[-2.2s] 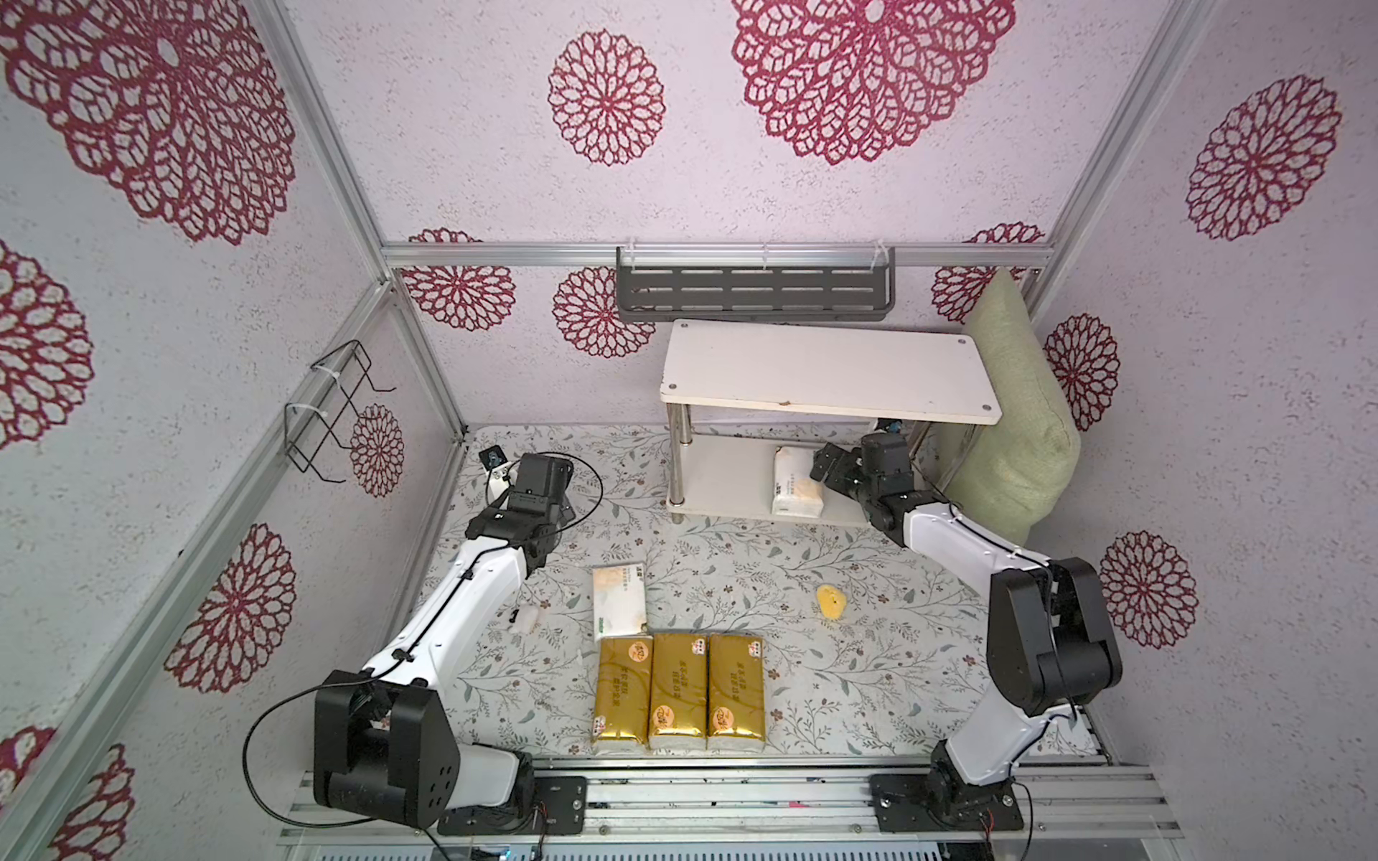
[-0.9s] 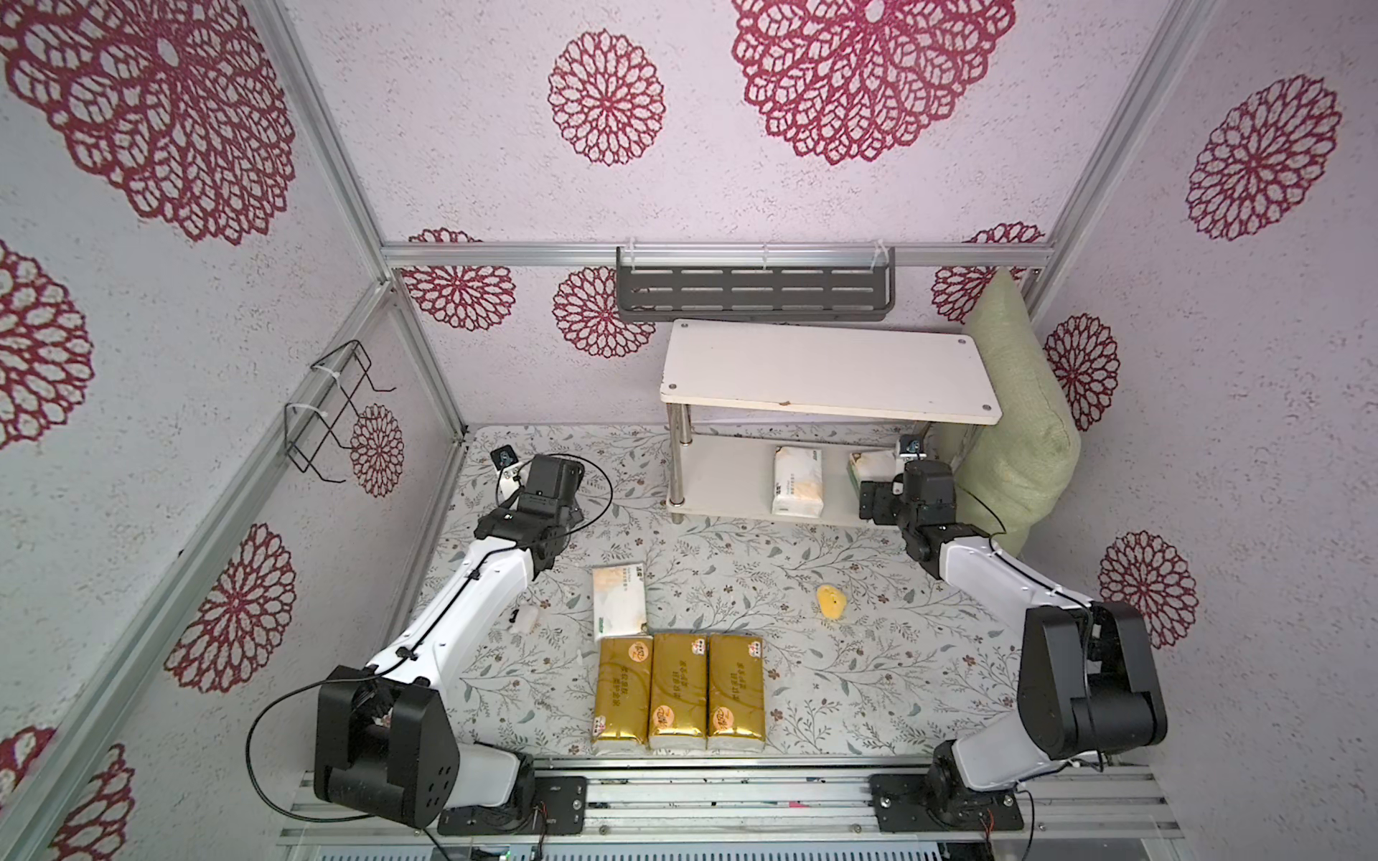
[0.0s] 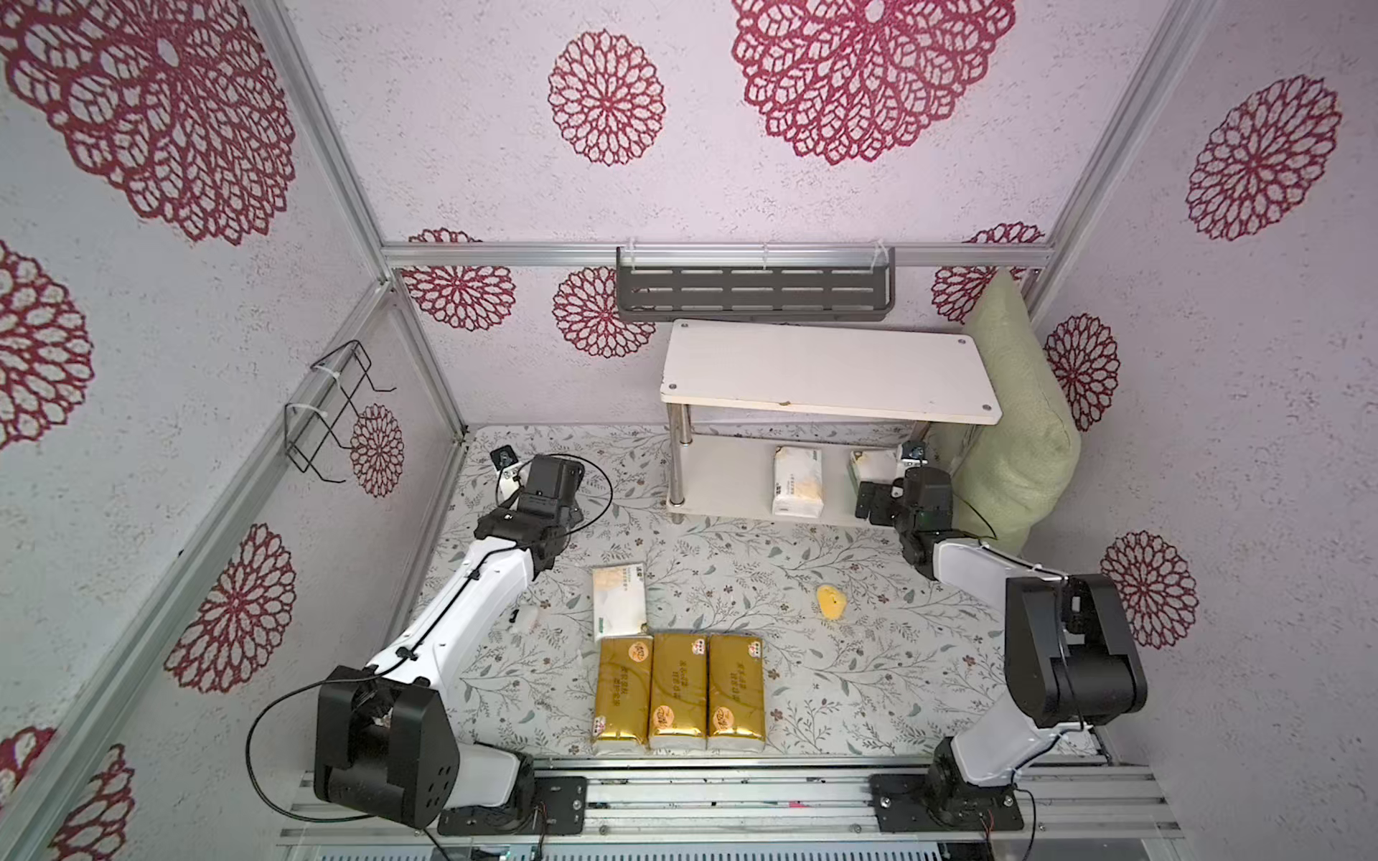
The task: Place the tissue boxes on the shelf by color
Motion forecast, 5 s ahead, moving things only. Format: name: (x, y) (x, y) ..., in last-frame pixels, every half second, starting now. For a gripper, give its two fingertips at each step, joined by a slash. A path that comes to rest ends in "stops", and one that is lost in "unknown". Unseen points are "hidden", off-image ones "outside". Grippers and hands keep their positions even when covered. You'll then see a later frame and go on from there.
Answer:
robot's left gripper: (500, 527)/(554, 502) (500, 526)/(553, 500) (500, 525)/(553, 500) (500, 526)/(553, 501) (500, 526)/(553, 501) (500, 526)/(553, 501) (500, 526)/(553, 501) (500, 526)/(553, 501) (501, 526)/(555, 501) (541, 557)/(595, 538) (577, 601)/(632, 588)
robot's right gripper: (865, 487)/(917, 492) (870, 484)/(917, 494) (867, 481)/(915, 492) (865, 484)/(913, 494) (864, 482)/(914, 490) (862, 487)/(910, 491) (861, 489)/(912, 493) (863, 483)/(918, 488) (865, 472)/(921, 478) (833, 510)/(887, 512) (815, 536)/(867, 537)

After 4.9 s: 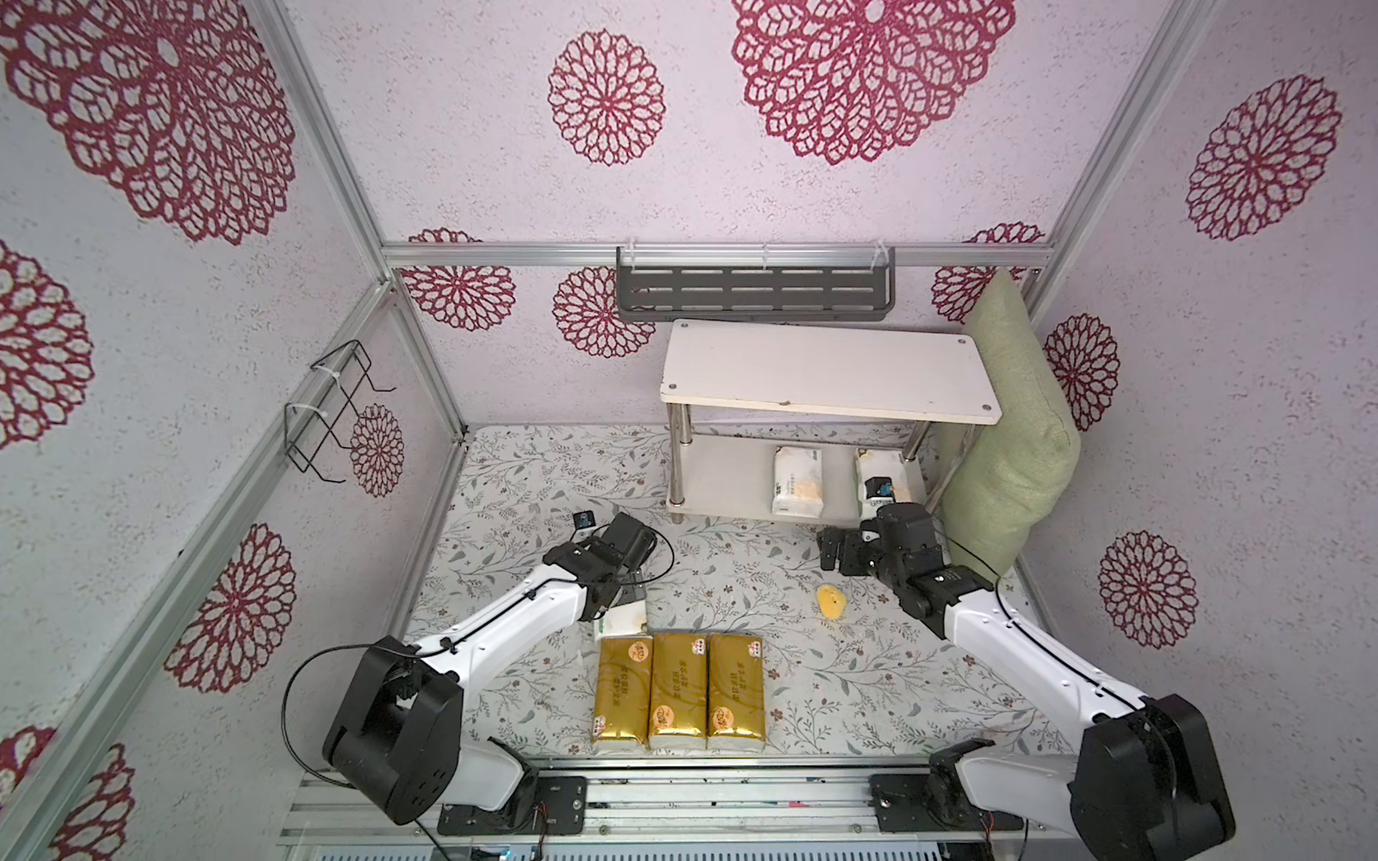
white tissue pack: (620, 598) hidden hidden hidden hidden hidden hidden hidden (620, 575) (622, 573) (636, 550)
robot's left gripper: (570, 597)/(625, 583) (582, 621)/(637, 612) (590, 617)/(645, 609) (596, 621)/(650, 614) (594, 616)/(647, 611) (597, 589)/(645, 587) (594, 582)/(646, 578) (592, 593)/(644, 588) (592, 603)/(644, 600) (596, 602)/(643, 600) (608, 578)/(655, 577)
robot's right gripper: (818, 537)/(871, 538) (808, 537)/(859, 537) (802, 539)/(853, 537) (798, 541)/(849, 538) (794, 543)/(845, 539) (791, 544)/(841, 540) stops

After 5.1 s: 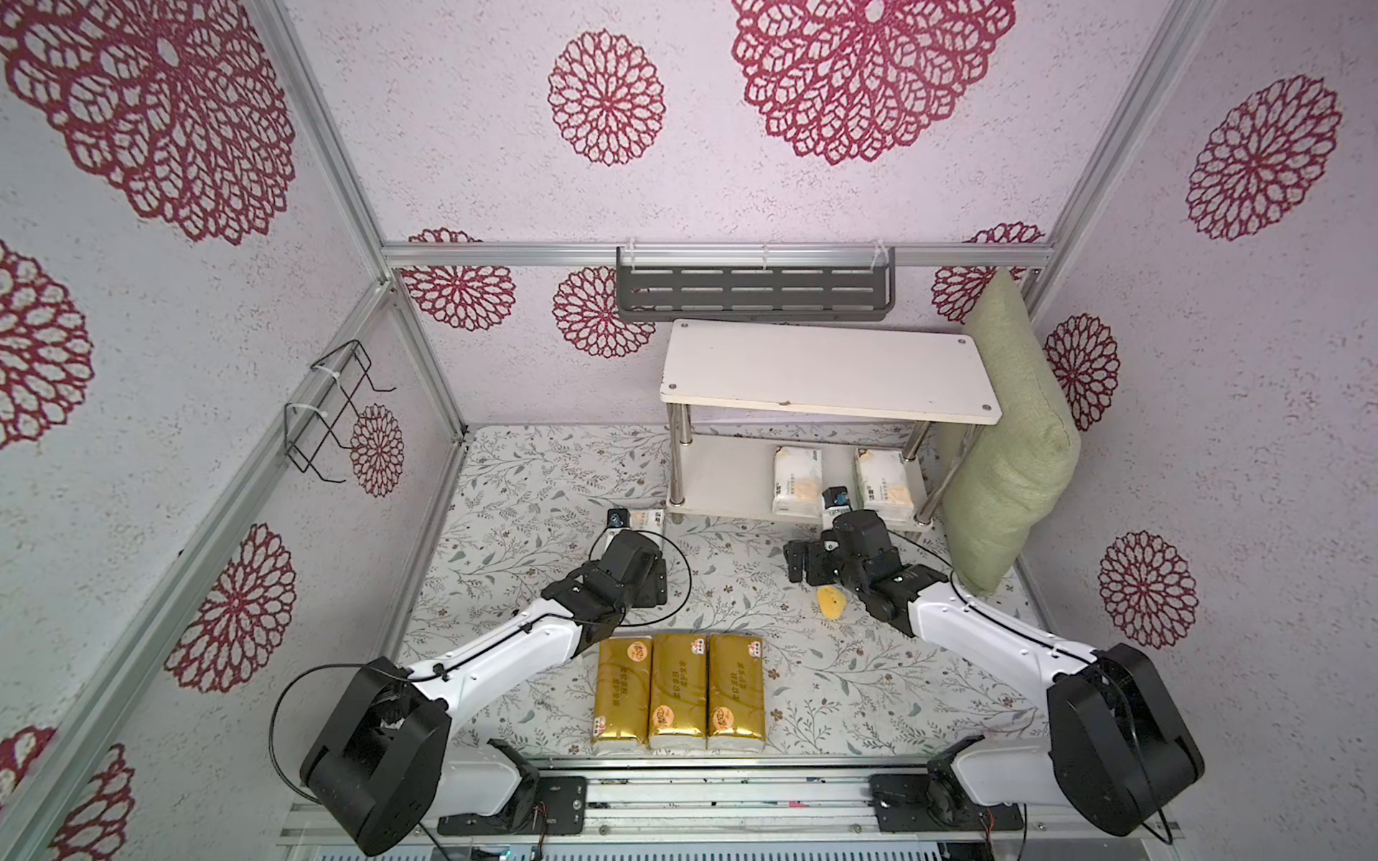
white tissue pack: (640, 545) (686, 521) (715, 504) (720, 492) (719, 482) stops
robot's left gripper: (612, 573)/(659, 572) (652, 552)/(700, 552) (693, 533)/(740, 534) (694, 520)/(739, 522) (699, 502)/(743, 504) (699, 493)/(742, 495) stops

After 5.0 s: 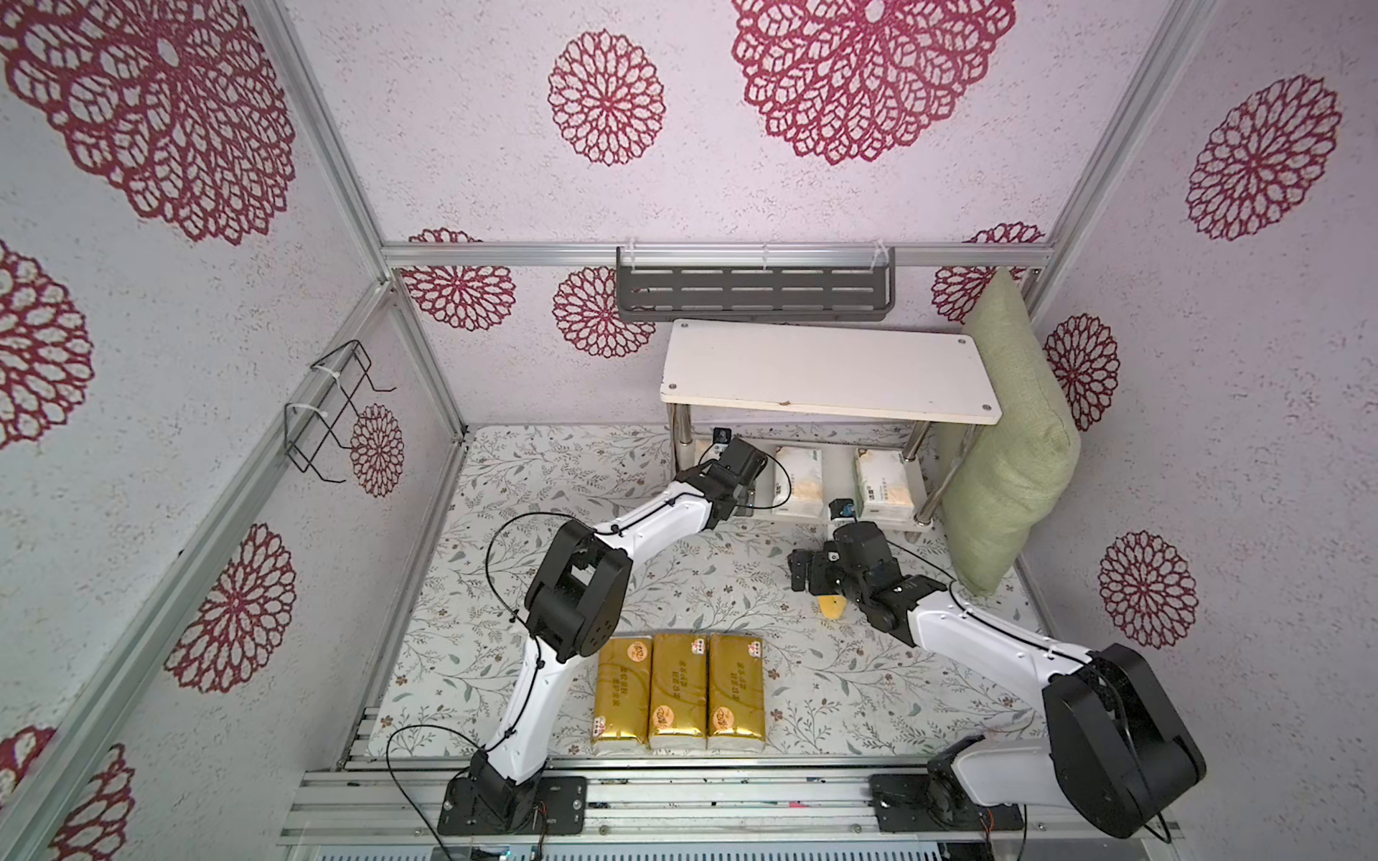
robot's left gripper: (692, 488)/(737, 492) (692, 487)/(739, 491) (691, 487)/(739, 491) (690, 486)/(738, 491) (690, 486)/(738, 491) (690, 484)/(738, 489) (693, 475)/(743, 479) (704, 472)/(755, 478) (699, 496)/(753, 503) (646, 555)/(704, 557) (596, 632)/(656, 624)

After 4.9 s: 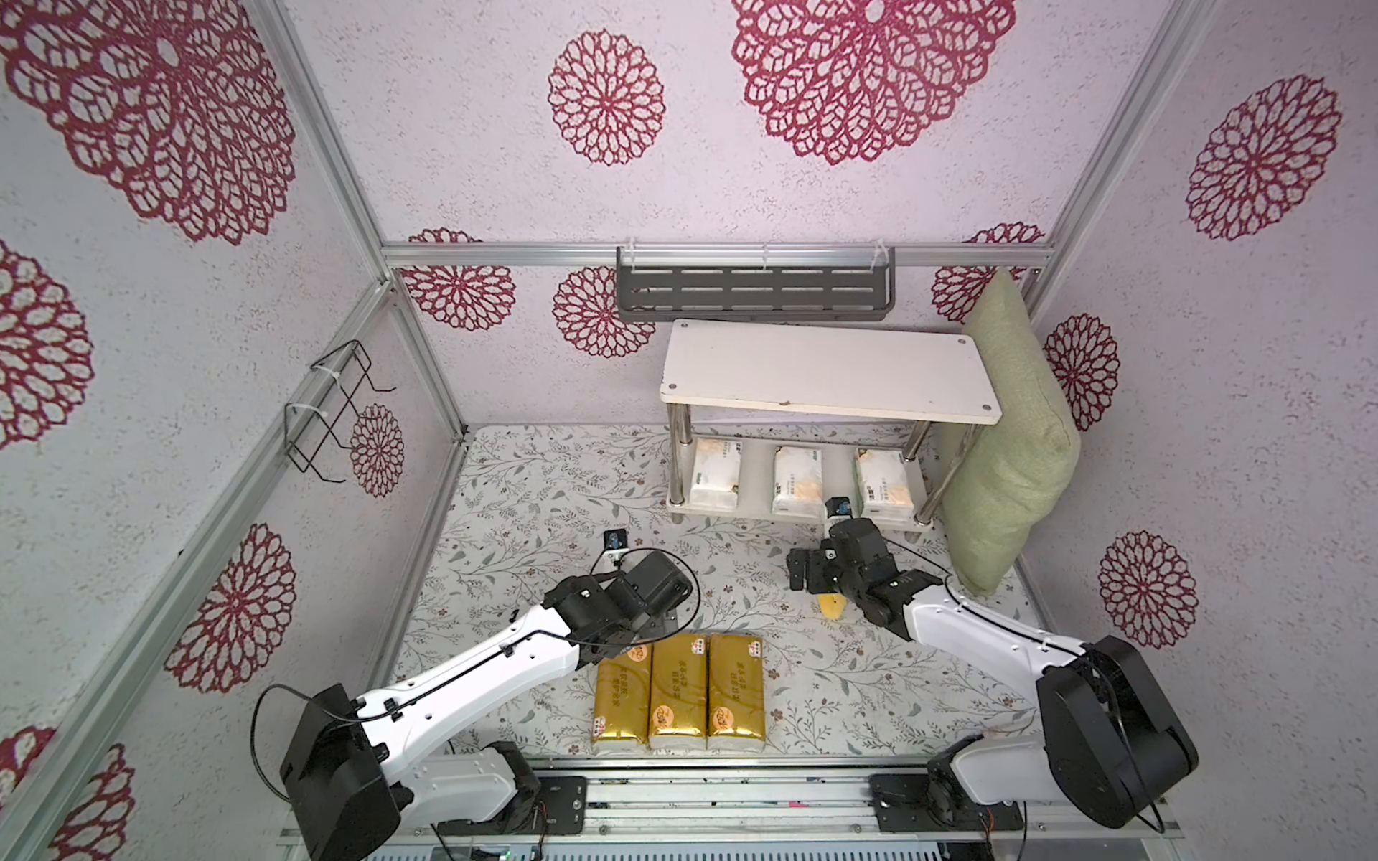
gold tissue pack: (622, 691) (622, 691) (622, 691) (621, 688) (617, 656) (624, 601) (631, 583) stops
robot's left gripper: (602, 613)/(662, 605) (588, 677)/(649, 670) (590, 696)/(651, 689) (594, 687)/(650, 681) (587, 657)/(638, 650) (598, 594)/(646, 589) (607, 574)/(657, 570) (603, 568)/(656, 565) (601, 586)/(655, 584) (602, 597)/(656, 594) (602, 605)/(655, 602)

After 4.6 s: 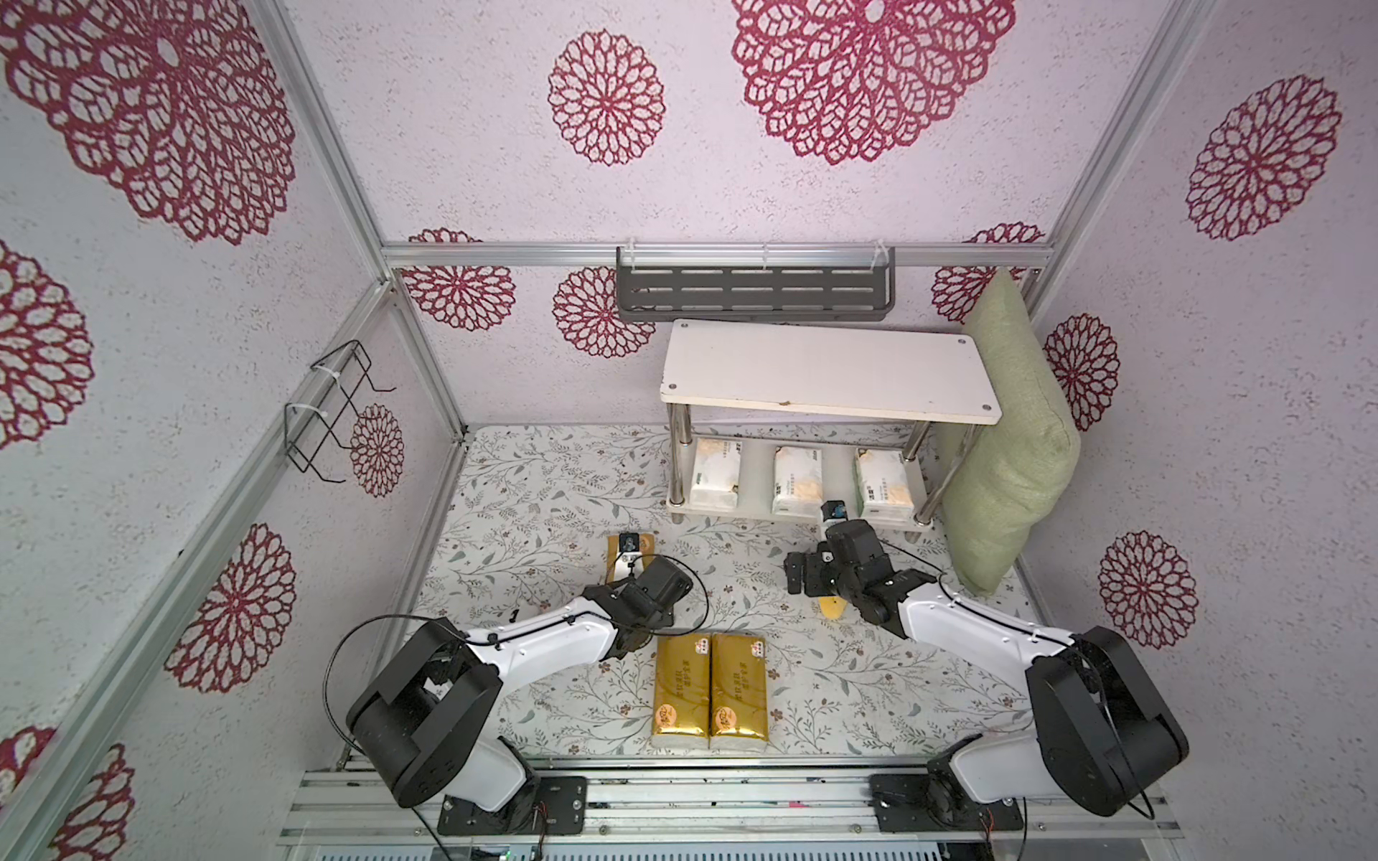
gold tissue pack: (631, 583) (631, 583) (631, 583) (630, 578) (629, 557) (612, 509) (612, 442) (639, 385) (678, 355) (699, 343) (709, 345)
robot's left gripper: (601, 599)/(655, 597) (603, 605)/(656, 601) (607, 603)/(659, 599) (609, 604)/(653, 603) (609, 579)/(654, 578) (589, 538)/(638, 535) (575, 475)/(629, 474) (594, 414)/(649, 416) (646, 390)/(696, 394) (664, 369)/(715, 371) (672, 361)/(732, 360)

